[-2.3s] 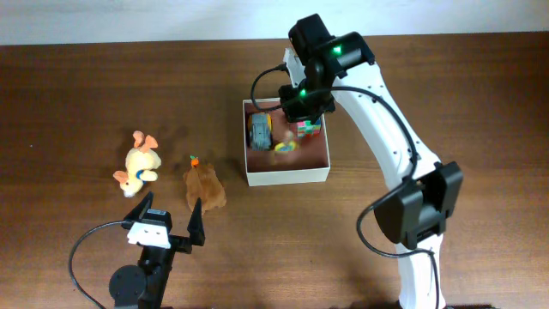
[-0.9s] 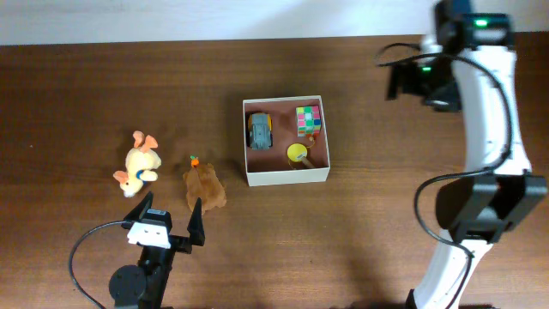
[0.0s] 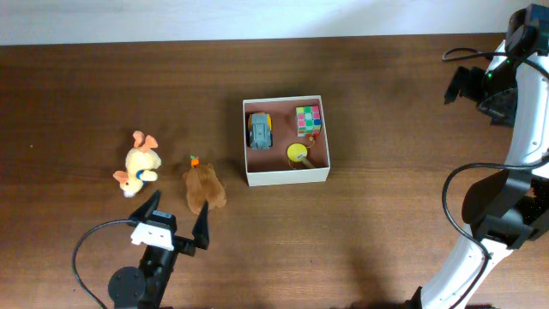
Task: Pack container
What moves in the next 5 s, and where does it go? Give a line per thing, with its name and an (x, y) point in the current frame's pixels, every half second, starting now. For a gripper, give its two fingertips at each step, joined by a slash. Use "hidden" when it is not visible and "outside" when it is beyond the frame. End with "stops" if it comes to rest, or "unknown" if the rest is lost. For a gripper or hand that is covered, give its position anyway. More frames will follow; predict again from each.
white cardboard box: (287, 140) (287, 140) (287, 140) (287, 140) (287, 140) (287, 140) (287, 140) (287, 140) (286, 138) (285, 129) (285, 128)
brown capybara plush: (204, 185) (204, 185) (204, 185) (204, 185) (205, 186) (205, 187) (217, 176) (273, 139) (303, 148) (304, 140) (304, 138)
multicolored puzzle cube: (308, 120) (308, 120) (308, 120) (308, 120) (308, 120) (308, 120) (308, 120) (308, 120) hidden (305, 107) (305, 107)
robot's left gripper: (160, 192)/(204, 201) (164, 176)/(207, 189) (183, 160)/(219, 166) (178, 178)/(214, 174) (186, 183)/(219, 180) (198, 184)/(201, 184) (195, 170)/(197, 170) (276, 140)/(279, 142) (294, 143)/(295, 146) (297, 129)/(299, 132) (299, 127)/(300, 131)

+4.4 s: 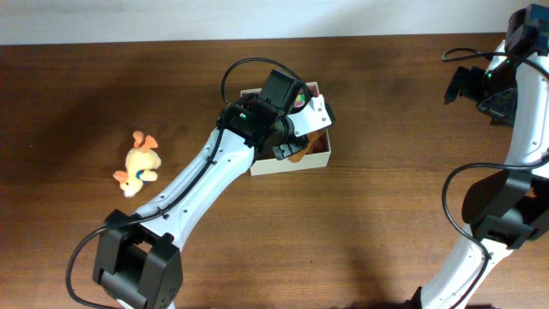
robot's left gripper: (298, 129)/(299, 132) (299, 129)/(300, 132) (301, 116)/(302, 119) (302, 126)/(302, 130) (299, 142)/(299, 145) (305, 146)/(305, 149) (303, 110)/(311, 148) (267, 84)/(299, 115) (165, 141)/(208, 133) (134, 162)/(175, 151) (111, 164)/(151, 151)

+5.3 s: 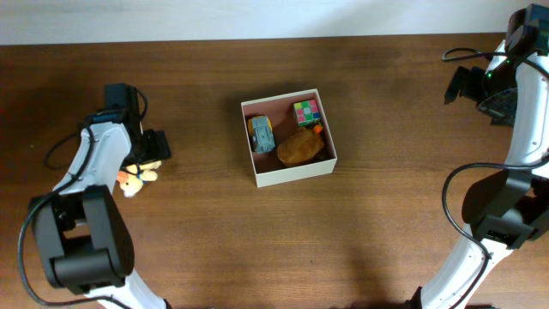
yellow duck plush: (139, 165) (144, 164) (168, 141) (221, 125) (278, 133) (281, 141) (277, 145) (274, 149) (273, 150) (272, 151) (269, 153)
robot's left gripper: (124, 168)/(162, 157) (150, 166)/(151, 166) (162, 156)/(165, 155) (228, 119)/(231, 121) (293, 131)/(296, 133) (287, 142)/(291, 143) (269, 138)/(302, 153) (274, 129)/(306, 143) (278, 137)/(288, 141) (283, 136)/(284, 137) (277, 146)/(277, 146)

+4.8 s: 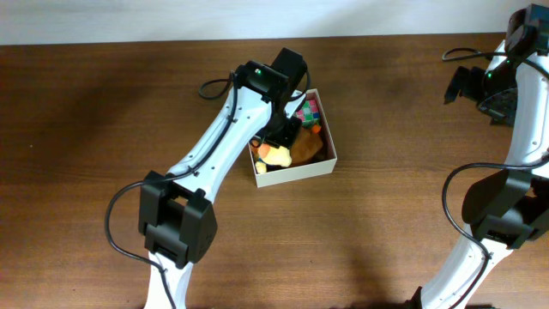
white cardboard box: (288, 137) (280, 138) (277, 138) (277, 138) (277, 138) (277, 138) (277, 138) (279, 138) (283, 138) stops
robot's left gripper: (278, 143)/(279, 144) (278, 158)/(278, 158) (280, 159)/(280, 159) (288, 135)/(288, 135) (287, 122)/(293, 124) (253, 121)/(260, 123) (213, 130)/(214, 130) (219, 150)/(231, 152) (223, 151)/(241, 154) (213, 141)/(230, 144) (196, 99)/(239, 96)

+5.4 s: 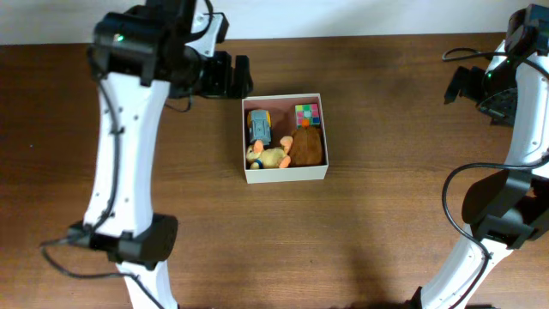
robot's left gripper: (205, 88)/(251, 87) (126, 42)/(192, 52) (94, 50)/(159, 63) (127, 150)/(183, 162) (143, 177)/(193, 188) (157, 192)/(202, 203) stops
robot's right gripper: (446, 102)/(487, 120) (446, 102)/(487, 120) (446, 102)/(487, 120) (446, 102)/(487, 120) (446, 102)/(487, 120) (446, 102)/(487, 120) (446, 102)/(487, 120) (445, 102)/(486, 120) (427, 93)/(477, 106) (411, 135)/(462, 141) (404, 169)/(452, 165)

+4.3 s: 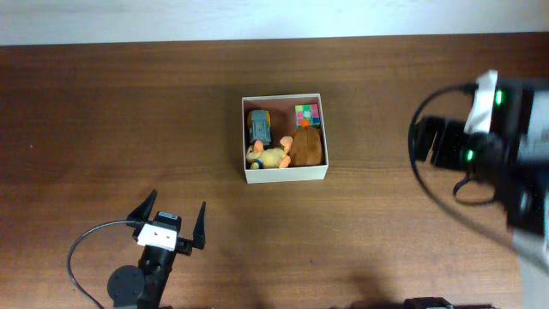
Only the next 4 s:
robot's right gripper: (413, 131)/(466, 139) (411, 151)/(461, 149) (399, 180)/(446, 173) (387, 184)/(432, 178) (384, 189)/(427, 187) stops

